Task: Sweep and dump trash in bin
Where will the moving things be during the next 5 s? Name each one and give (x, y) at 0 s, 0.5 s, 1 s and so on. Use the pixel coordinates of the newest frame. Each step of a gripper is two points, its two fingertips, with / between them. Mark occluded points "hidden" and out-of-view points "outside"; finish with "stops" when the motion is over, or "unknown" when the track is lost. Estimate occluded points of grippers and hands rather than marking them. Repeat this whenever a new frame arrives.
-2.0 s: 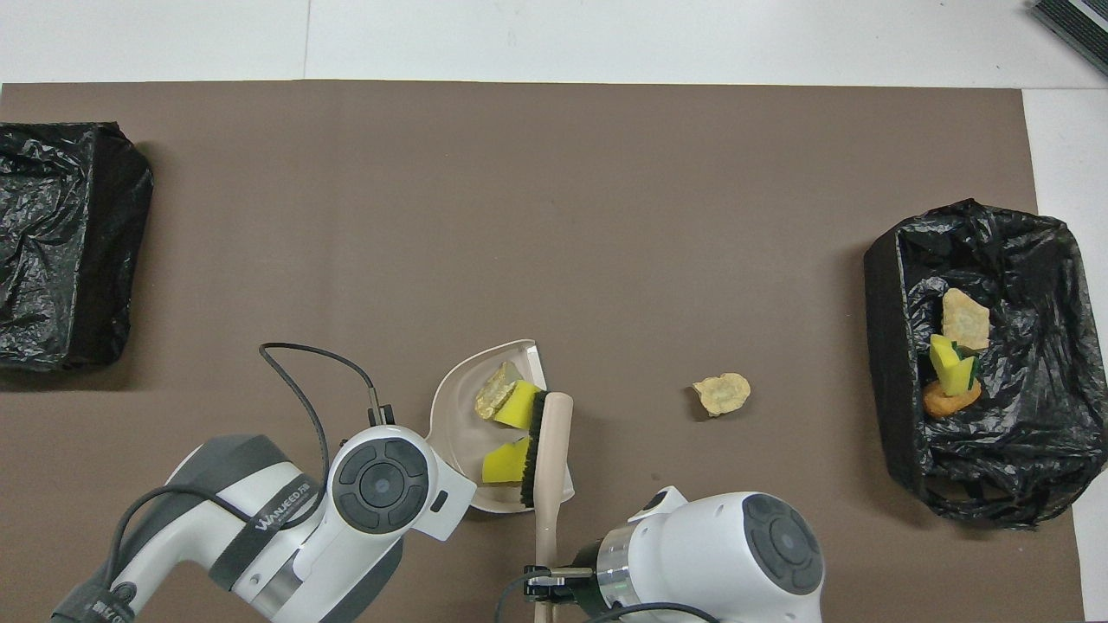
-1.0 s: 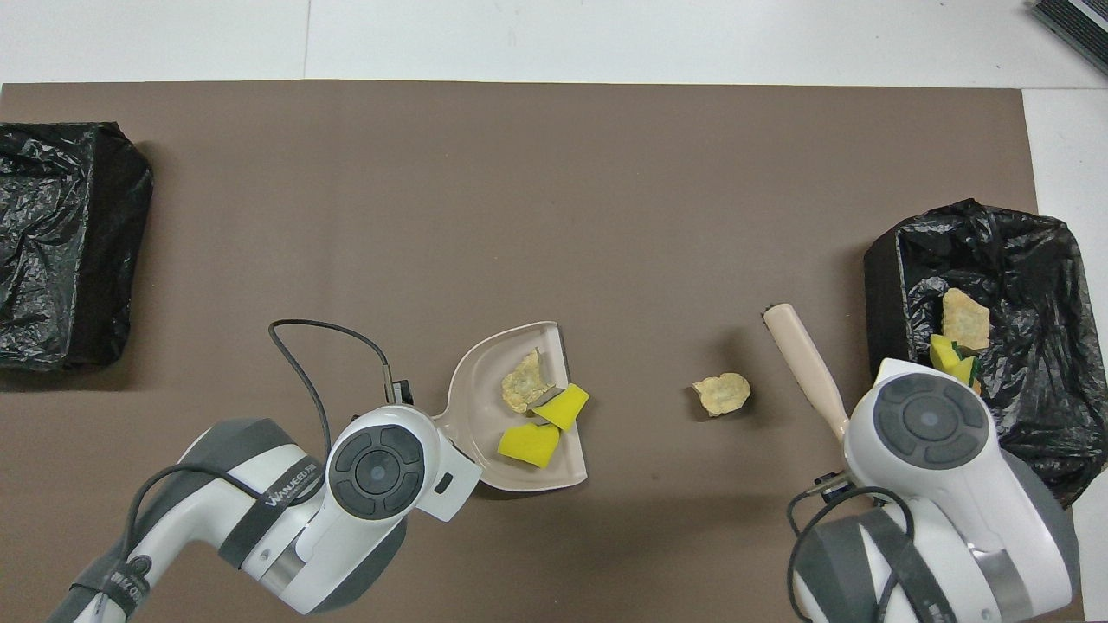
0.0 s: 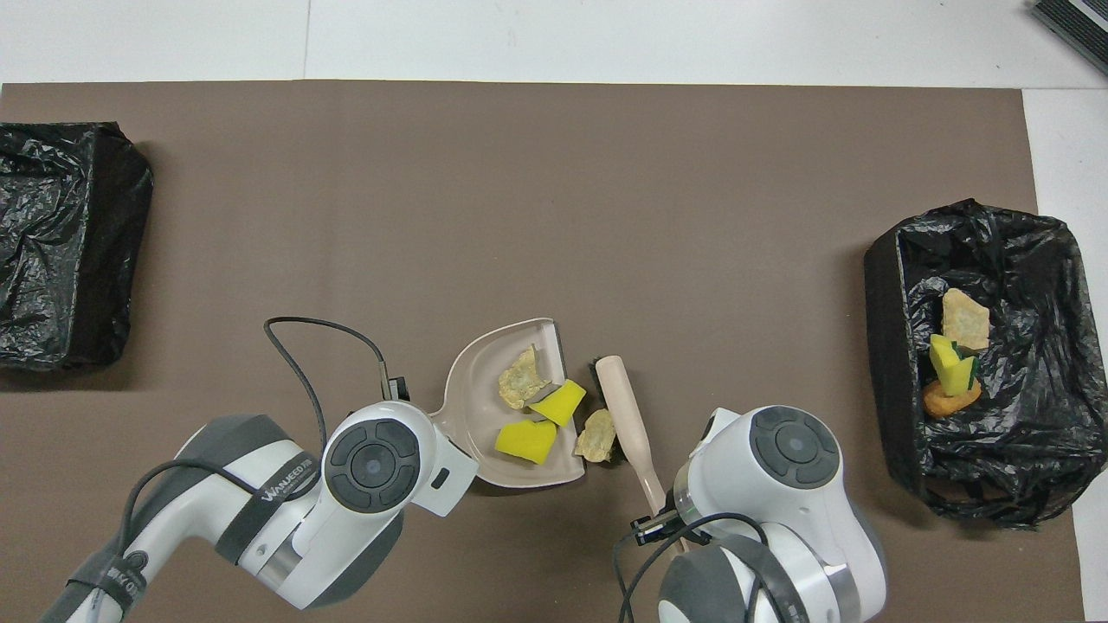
beige dustpan: (497, 407) (492, 405) (486, 403) (484, 400) (475, 385) (428, 329) (286, 253) (109, 201) (3, 182) hidden hidden
beige hand brush: (641, 453) (578, 486) (570, 488) (597, 479) (650, 474) (683, 471) (619, 485) (535, 490) (539, 496) (550, 481) (547, 479)
small yellow sponge piece: (559, 401) (522, 418) (512, 420) (512, 415) (507, 397) (461, 343) (322, 269) (149, 218) (3, 196) hidden (15, 279)
large yellow sponge piece: (526, 440) (494, 448) (485, 445) (479, 440) (470, 424) (422, 370) (284, 302) (137, 263) hidden hidden hidden
pointed croissant piece: (521, 376) (516, 374) (512, 372) (510, 370) (502, 353) (458, 297) (317, 218) (161, 166) hidden hidden (14, 231)
rounded croissant piece: (596, 436) (538, 455) (525, 456) (522, 452) (515, 437) (469, 385) (336, 314) (168, 265) (16, 244) hidden (42, 322)
robot's left gripper: (408, 438)/(404, 416) (405, 436)/(401, 414) (398, 428)/(396, 406) (394, 421)/(392, 399) (385, 407)/(384, 385) (338, 352)/(337, 328) (179, 282)/(175, 256) outside outside outside outside
robot's right gripper: (677, 523)/(660, 530) (608, 561)/(590, 567) (604, 562)/(587, 569) (637, 556)/(619, 566) (691, 556)/(669, 560) (718, 557)/(695, 559) (633, 571)/(611, 571) (537, 570)/(517, 569) (551, 573)/(532, 574) (563, 555)/(545, 556) (562, 553)/(543, 555)

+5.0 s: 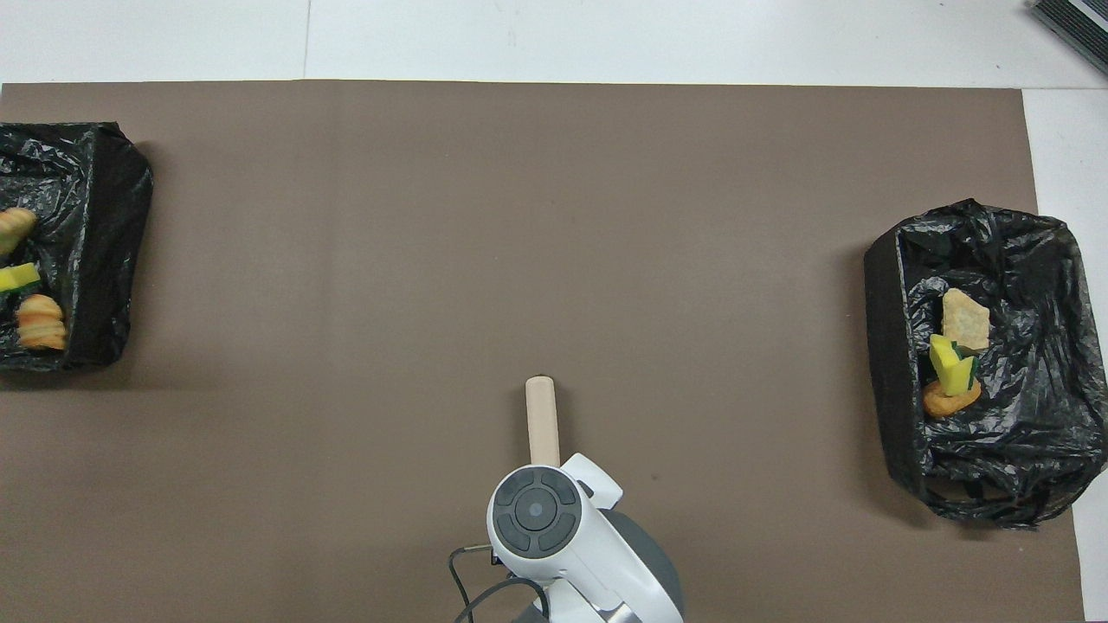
beige dustpan: hidden hidden hidden (169, 206) (375, 206) (481, 202) (515, 215) (532, 209) (540, 210) stops
pointed croissant piece: (10, 230) (46, 242) hidden (47, 242) hidden (47, 242) (47, 242) (47, 242) (47, 242) hidden (47, 242)
robot's left gripper: outside outside outside (30, 205)/(32, 179) (296, 261)/(284, 240) (449, 291)/(427, 281) (513, 307)/(490, 305) (549, 289)/(527, 290) (569, 280)/(521, 284) (499, 234)/(430, 233) (277, 211)/(197, 197)
robot's right gripper: (562, 554)/(543, 555) (563, 542)/(544, 543) (575, 541)/(526, 543) (617, 458)/(547, 458) (735, 343)/(662, 341) (888, 295)/(807, 292) (1009, 300)/(912, 296) outside/(1006, 297) (1098, 295)/(993, 290) (1086, 308)/(985, 302) (1087, 310)/(986, 303)

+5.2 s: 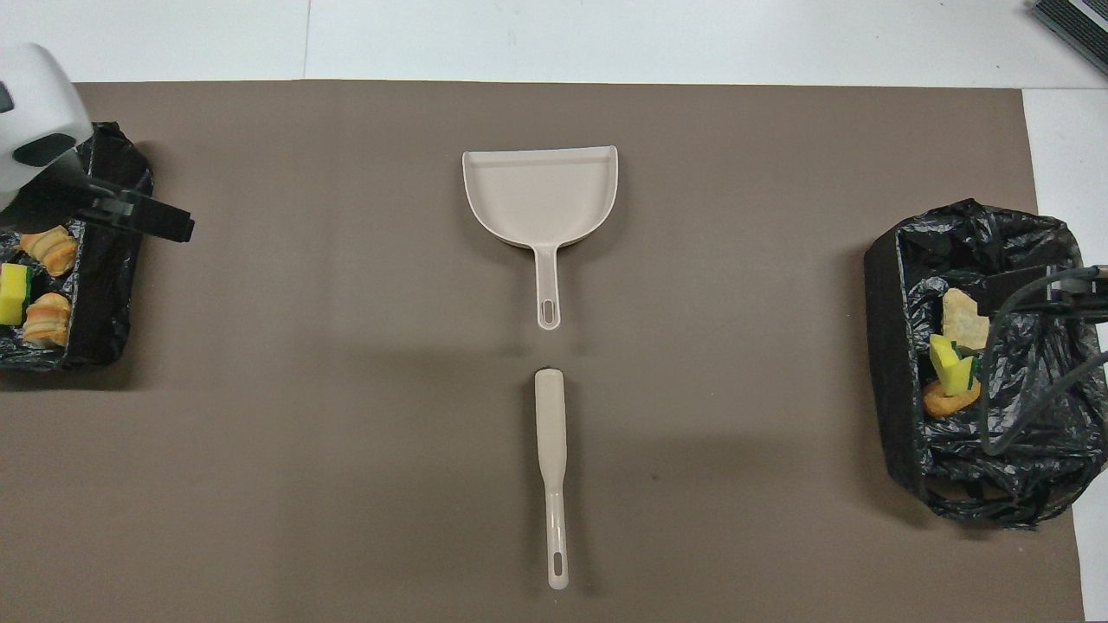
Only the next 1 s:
robot's left gripper: (180, 229)/(91, 206) (82, 298)/outside (72, 296)/outside

